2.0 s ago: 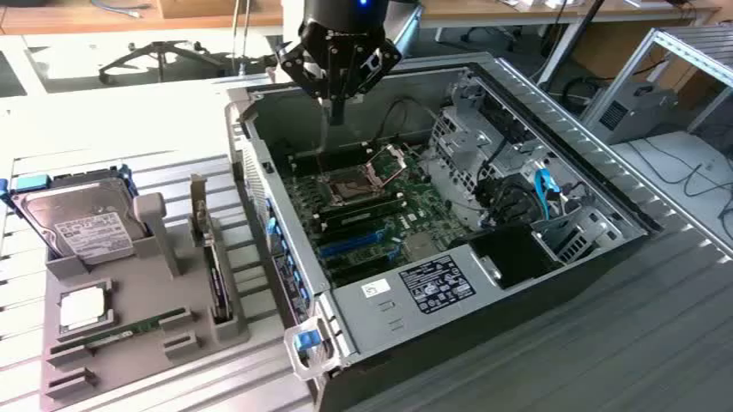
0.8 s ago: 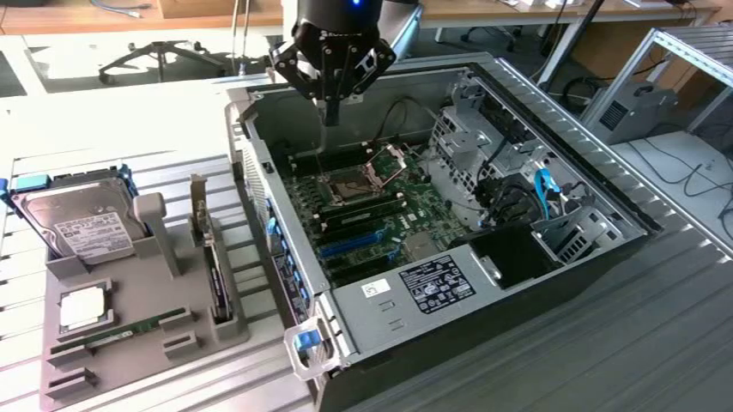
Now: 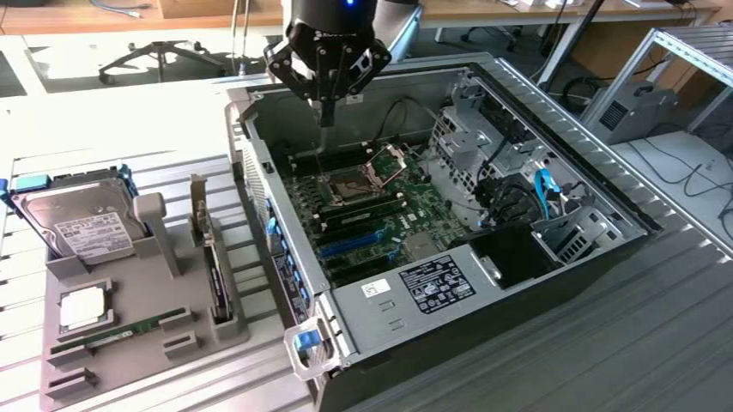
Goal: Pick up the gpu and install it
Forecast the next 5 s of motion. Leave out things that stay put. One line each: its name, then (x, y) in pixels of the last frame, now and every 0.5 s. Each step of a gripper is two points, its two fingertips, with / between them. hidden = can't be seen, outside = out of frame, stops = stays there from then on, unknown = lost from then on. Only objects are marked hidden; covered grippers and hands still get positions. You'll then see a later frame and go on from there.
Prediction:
gripper: (325, 122)/(324, 122) (323, 122)/(322, 123) (321, 123)/(320, 123) (319, 123)/(317, 123) (316, 124)/(315, 124) (315, 124)/(314, 124) (314, 124)/(313, 124) (312, 124)/(311, 125) (310, 125)/(309, 125) (307, 125)/(306, 125) (303, 126)/(302, 126)

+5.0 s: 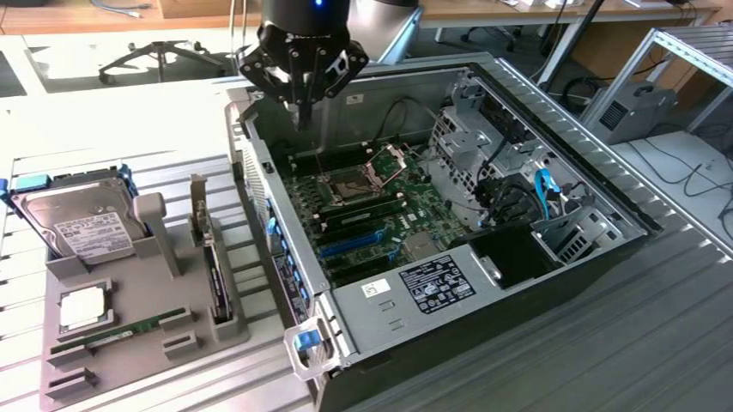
gripper: (303, 126)/(302, 126) (300, 127)/(299, 127) (296, 127)/(295, 127) (292, 128)/(291, 128) (289, 128)/(287, 129) (283, 129)/(282, 130) (279, 130)/(277, 130) (274, 131)/(273, 131) (268, 132)/(266, 132) (264, 133)/(263, 133) (258, 134)/(257, 134)

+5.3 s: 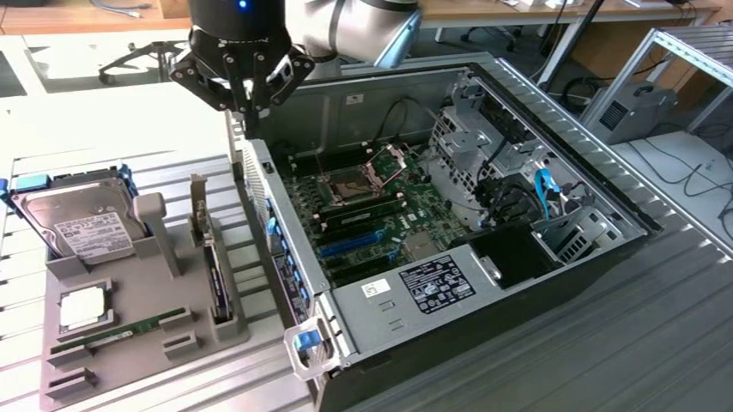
gripper: (253, 135)/(251, 135) (246, 136)/(244, 136) (239, 137)/(237, 138) (233, 138)/(231, 139) (225, 140)/(224, 140) (216, 141)/(215, 142) (208, 143)/(207, 143) (199, 144)/(197, 145) (191, 146)/(189, 146) (182, 147)/(181, 148) (175, 149)/(174, 149)

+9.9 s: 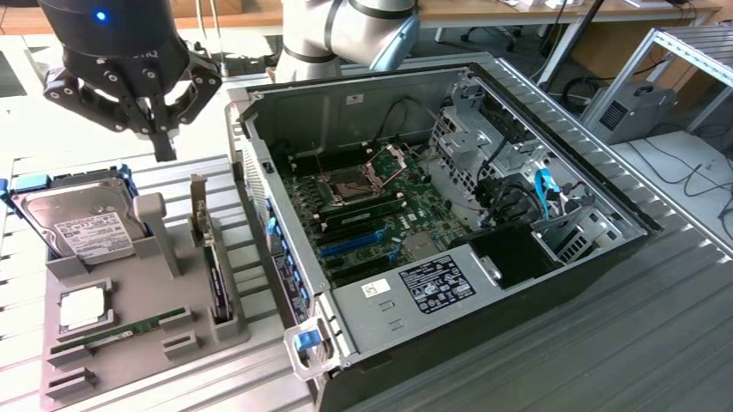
gripper: (170, 157)/(168, 157) (170, 158)/(168, 158) (170, 159)/(169, 159) (170, 161)/(169, 161) (171, 164)/(169, 164) (172, 167)/(170, 167) (172, 170)/(171, 170) (173, 173)/(171, 173) (174, 177)/(172, 177) stops

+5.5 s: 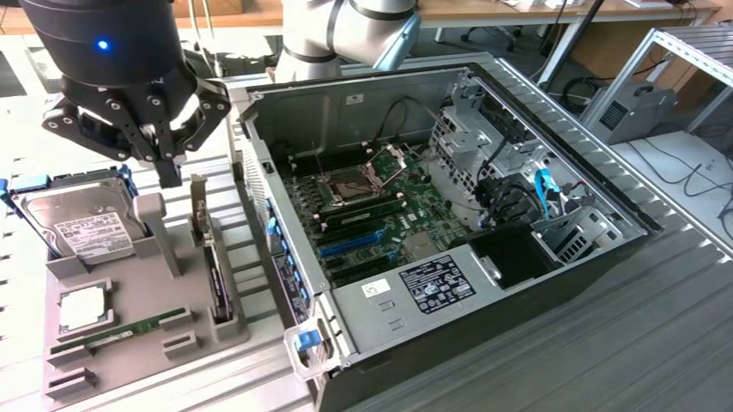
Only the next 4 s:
gripper: (175, 183)/(173, 183) (175, 185)/(174, 186) (176, 189)/(175, 190) (177, 195)/(176, 195) (179, 201)/(177, 201) (180, 207)/(178, 208) stops

